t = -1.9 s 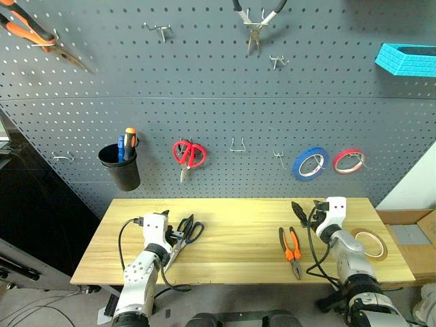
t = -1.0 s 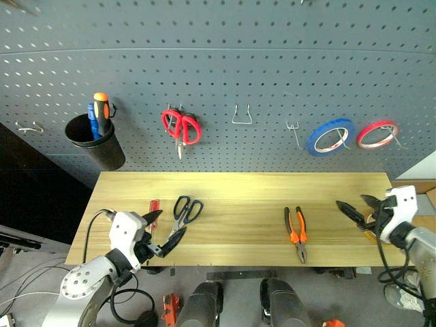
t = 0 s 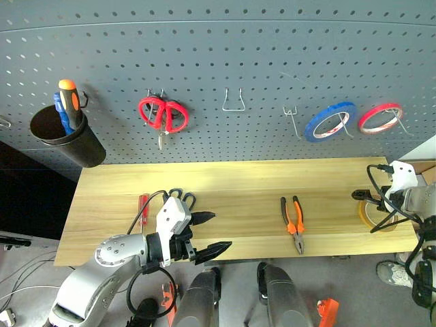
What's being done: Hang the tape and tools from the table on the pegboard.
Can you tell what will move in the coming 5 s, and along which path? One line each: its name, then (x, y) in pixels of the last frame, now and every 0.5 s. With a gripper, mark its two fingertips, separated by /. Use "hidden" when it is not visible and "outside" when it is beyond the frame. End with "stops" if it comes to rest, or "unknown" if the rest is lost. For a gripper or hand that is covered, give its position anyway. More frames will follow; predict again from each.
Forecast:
yellow tape roll: (378, 215) (379, 213) (380, 213) (377, 206) (373, 199) (370, 195) (340, 169) (310, 143) (285, 142) (278, 132) (283, 136)
blue-handled scissors: (176, 213) (175, 211) (176, 210) (176, 210) (177, 210) (178, 210) (174, 213) (170, 216) (170, 221) stops
red-handled screwdriver: (142, 224) (141, 223) (142, 221) (142, 221) (143, 221) (144, 221) (140, 224) (136, 227) (137, 232) (138, 232) (140, 230)
left gripper: (216, 215)/(232, 242) (212, 213)/(229, 240) (209, 206)/(228, 234) (211, 199)/(229, 228) (214, 192)/(231, 221) (223, 189)/(240, 218) (217, 176)/(236, 204) (212, 163)/(233, 191) (206, 168)/(228, 193) (199, 167)/(223, 191) (196, 167)/(220, 190)
right gripper: (352, 195)/(373, 191) (348, 195)/(370, 193) (345, 196)/(368, 192) (348, 193)/(365, 186) (351, 190)/(363, 179) (352, 191)/(362, 181) (322, 175)/(333, 167) (292, 159)/(303, 153) (269, 157)/(279, 151) (262, 148)/(274, 142) (255, 165)/(280, 147)

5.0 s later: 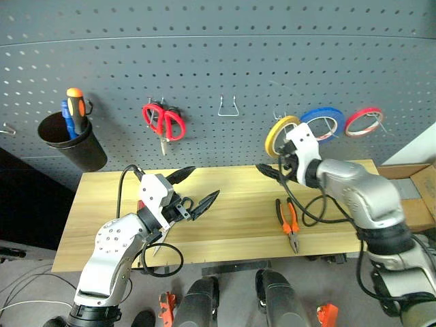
orange and black pliers: (289, 223) (289, 223) (290, 222) (289, 220) (288, 219) (278, 219) (216, 92) (217, 45) (234, 47) (278, 55) (296, 58)
blue-handled scissors: (173, 220) (173, 218) (174, 215) (173, 214) (172, 214) (170, 213) (174, 211) (169, 211) (172, 210) stops
left gripper: (196, 167)/(220, 190) (205, 203)/(225, 229) (206, 218)/(226, 247) (206, 217)/(226, 245) (206, 215)/(226, 244) (198, 204)/(220, 230) (185, 148)/(219, 170) (178, 139)/(215, 161) (176, 140)/(212, 160) (175, 143)/(211, 163) (176, 148)/(211, 168)
right gripper: (255, 165)/(280, 147) (279, 206)/(297, 195) (284, 224)/(303, 218) (283, 223)/(298, 217) (281, 221)/(293, 217) (270, 226)/(283, 213) (208, 119)/(230, 97) (201, 60)/(230, 43) (217, 65)/(248, 45) (254, 78)/(288, 51) (271, 82)/(307, 55)

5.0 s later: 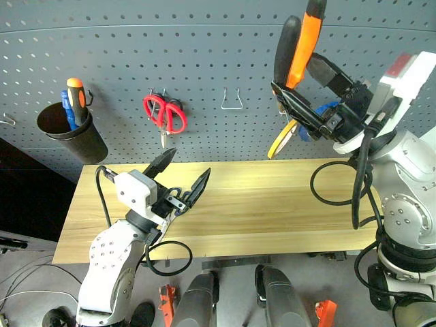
orange and black pliers: (296, 58) (283, 85) (285, 83) (171, 71) (177, 70) (193, 53) (206, 61) (215, 73) (222, 85) (228, 95) (232, 95)
left gripper: (176, 148)/(211, 168) (176, 149)/(211, 169) (176, 153)/(209, 171) (180, 151)/(213, 171) (176, 152)/(210, 170) (177, 152)/(210, 171) (177, 154)/(210, 172) (172, 159)/(205, 175) (167, 166)/(198, 178) (163, 175)/(193, 184) (144, 203)/(170, 206)
right gripper: (271, 82)/(307, 55) (264, 105)/(294, 81) (266, 104)/(297, 78) (169, 90)/(190, 75) (170, 89)/(195, 70) (182, 69)/(209, 49) (195, 78)/(222, 62) (205, 116)/(229, 96) (215, 160)/(235, 134) (225, 202)/(241, 174) (228, 217)/(245, 191)

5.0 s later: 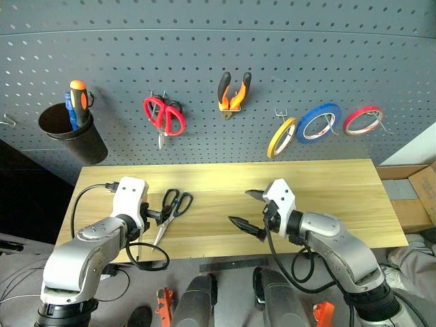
yellow tape roll: (282, 138) (280, 137) (281, 136) (281, 136) (285, 137) (289, 137) (294, 139) (290, 140) stops
orange and black pliers: (232, 95) (230, 95) (230, 94) (229, 93) (235, 93) (242, 93) (247, 94) (243, 96) stops
blue-handled scissors: (172, 213) (171, 213) (172, 213) (170, 213) (179, 182) (170, 156) (170, 142) (173, 132) (171, 128) stops
left gripper: (144, 203)/(170, 206) (147, 215)/(171, 219) (156, 215)/(176, 219) (161, 218)/(171, 220) (174, 189)/(182, 192) (160, 163)/(173, 168) (158, 150)/(173, 155) (166, 140)/(177, 143) (147, 168)/(172, 168) (132, 191)/(161, 190) (128, 204)/(154, 205)
right gripper: (228, 217)/(245, 191) (232, 216)/(249, 192) (233, 215)/(251, 191) (237, 210)/(256, 187) (239, 195)/(256, 171) (239, 180)/(253, 155) (231, 161)/(247, 131) (229, 164)/(247, 134) (226, 179)/(244, 147) (222, 212)/(237, 184) (220, 229)/(234, 202)

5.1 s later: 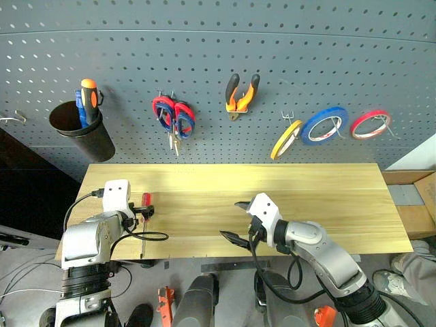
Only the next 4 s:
yellow tape roll: (287, 140) (285, 139) (286, 138) (292, 138) (289, 142) (287, 146) (284, 149) (281, 152) (278, 156)
orange and black pliers: (240, 97) (238, 96) (238, 94) (247, 95) (245, 100) (244, 105) (242, 109) (239, 115) (236, 121)
blue-handled scissors: (174, 127) (170, 127) (168, 125) (176, 123) (177, 127) (178, 131) (180, 135) (181, 141) (181, 146)
red-handled screwdriver: (144, 223) (143, 223) (155, 196) (116, 117) (79, 90) (42, 63) (72, 97) (88, 116) (99, 131)
left gripper: (128, 206)/(153, 207) (139, 210)/(154, 211) (151, 185)/(163, 187) (106, 111)/(127, 114) (66, 84)/(88, 84) (27, 57)/(50, 55) (75, 118)/(99, 116) (112, 170)/(138, 168) (136, 204)/(165, 202)
right gripper: (219, 231)/(234, 204) (223, 233)/(238, 206) (212, 215)/(226, 181) (205, 170)/(221, 135) (204, 172)/(219, 137) (203, 175)/(218, 140) (228, 183)/(245, 157) (259, 193)/(279, 180) (281, 203)/(302, 198)

